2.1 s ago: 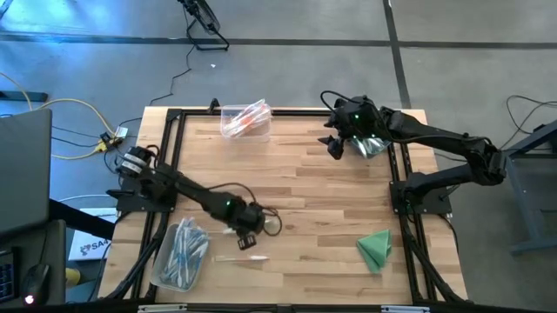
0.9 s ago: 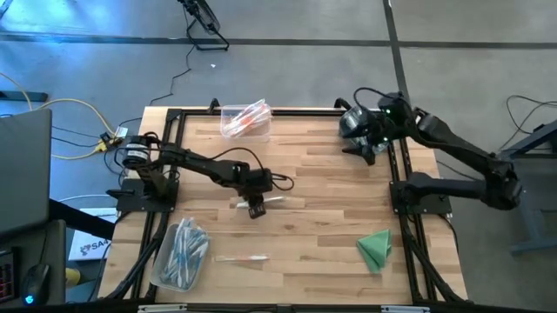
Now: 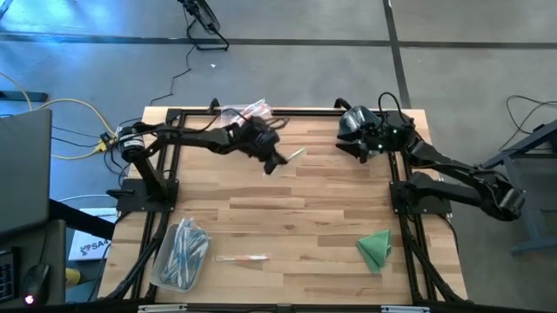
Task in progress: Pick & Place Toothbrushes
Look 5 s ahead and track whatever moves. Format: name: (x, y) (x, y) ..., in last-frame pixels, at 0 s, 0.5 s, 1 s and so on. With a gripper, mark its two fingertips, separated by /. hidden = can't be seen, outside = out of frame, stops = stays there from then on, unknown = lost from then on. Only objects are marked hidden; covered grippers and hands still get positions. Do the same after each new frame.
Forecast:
white wrapped toothbrush: (285, 162) (309, 138) (314, 137) stops
robot's left gripper: (285, 164)/(286, 164) (310, 136)/(310, 136) (314, 138)/(314, 138) (314, 140)/(314, 140) (314, 140)/(314, 140) (314, 139)/(314, 139) (317, 141)/(317, 141) stops
robot's right gripper: (335, 144)/(336, 137) (331, 143)/(332, 134) (318, 142)/(320, 131) (316, 139)/(317, 128) (317, 136)/(318, 128) stops

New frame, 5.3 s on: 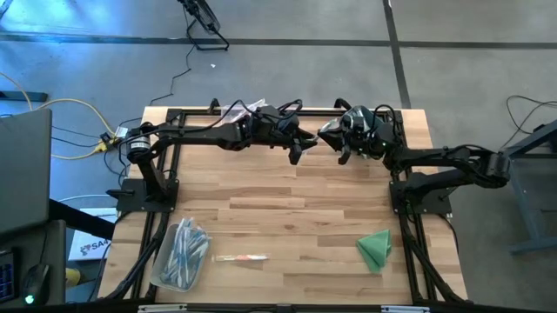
white wrapped toothbrush: (317, 137) (317, 137) (317, 137) (319, 135) (334, 135) (350, 135) (358, 137) stops
robot's left gripper: (315, 137)/(317, 143) (315, 137)/(317, 143) (314, 137)/(316, 144) (297, 133)/(300, 140) (274, 133)/(277, 139) stops
robot's right gripper: (317, 132)/(317, 131) (317, 132)/(317, 131) (317, 132)/(317, 131) (317, 129)/(318, 129) (327, 120)/(327, 120) (347, 111)/(348, 110) (363, 121)/(364, 121) (361, 125)/(362, 125) (359, 129)/(360, 128) (357, 131)/(361, 129) (355, 131)/(363, 128)

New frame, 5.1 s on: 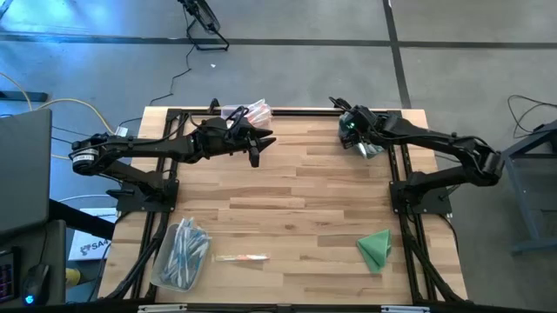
robot's left gripper: (273, 132)/(276, 138) (273, 132)/(276, 138) (273, 132)/(276, 138) (273, 132)/(276, 138) (273, 133)/(276, 138) (273, 133)/(276, 138) (273, 133)/(276, 138) (274, 130)/(277, 135) (273, 129)/(276, 135) (257, 136)/(260, 143) (239, 170)/(241, 178)
robot's right gripper: (354, 132)/(363, 128) (351, 133)/(359, 130) (345, 123)/(352, 120) (333, 118)/(337, 115) (331, 117)/(334, 114) (329, 121)/(332, 116) (327, 128)/(329, 121) (323, 131)/(325, 124) (306, 140)/(308, 132) stops

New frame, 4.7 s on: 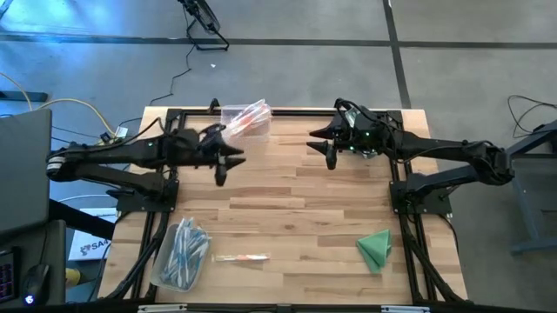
orange wrapped toothbrush: (241, 257) (241, 257) (241, 257) (241, 257) (241, 257) (241, 255) (239, 245) (238, 234) (238, 215) (245, 162) (249, 120)
robot's left gripper: (245, 150)/(247, 157) (240, 184)/(242, 192) (254, 218)/(256, 226) (258, 246)/(258, 255) (245, 253)/(246, 261) (248, 258)/(249, 266) (246, 260)/(247, 265) (243, 255)/(243, 256) (247, 214)/(247, 215) (253, 150)/(253, 151) (252, 106)/(253, 107)
robot's right gripper: (306, 143)/(309, 134) (308, 135)/(311, 127) (311, 132)/(315, 124) (316, 138)/(319, 130) (316, 140)/(320, 132) (317, 141)/(320, 133) (317, 140)/(320, 132) (317, 140)/(321, 132) (324, 137)/(327, 128) (329, 141)/(332, 133) (330, 137)/(334, 129)

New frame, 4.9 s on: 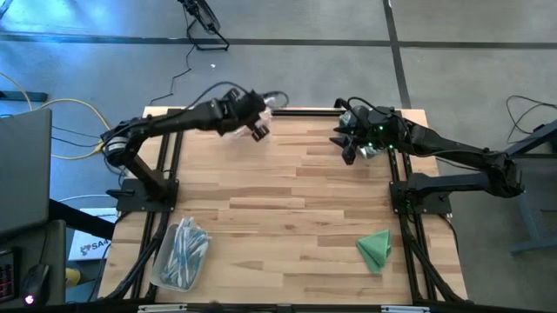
robot's left gripper: (255, 111)/(255, 111) (253, 99)/(253, 99) (249, 111)/(249, 111) (250, 109)/(252, 112) (254, 108)/(257, 116) (269, 93)/(273, 102) (285, 100)/(288, 110) (290, 108)/(292, 118) (296, 118)/(299, 128) (296, 114)/(298, 125) (286, 113)/(287, 124)
robot's right gripper: (329, 139)/(333, 131) (331, 128)/(336, 121) (331, 128)/(336, 121) (331, 128)/(336, 121) (331, 128)/(336, 121) (331, 128)/(336, 121) (330, 129)/(336, 121) (331, 129)/(336, 121) (334, 132)/(338, 123) (359, 130)/(364, 122) (384, 128)/(389, 121)

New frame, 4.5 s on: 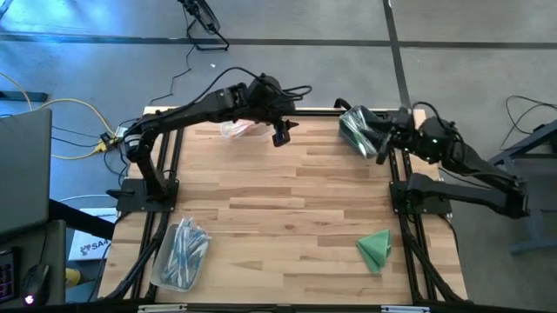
robot's left gripper: (296, 114)/(298, 125) (286, 113)/(287, 124) (269, 110)/(272, 120) (246, 122)/(249, 131) (216, 129)/(219, 138) (200, 132)/(204, 142) (194, 135)/(198, 143) (193, 134)/(197, 141) (205, 137)/(210, 143) (213, 148)/(217, 155) (214, 150)/(218, 158)
robot's right gripper: (359, 130)/(364, 122) (384, 128)/(389, 121) (400, 130)/(405, 124) (402, 130)/(407, 124) (401, 131)/(407, 124) (400, 133)/(405, 127) (400, 133)/(405, 127) (400, 133)/(405, 127) (400, 132)/(406, 126) (400, 132)/(406, 126) (404, 128)/(409, 122)

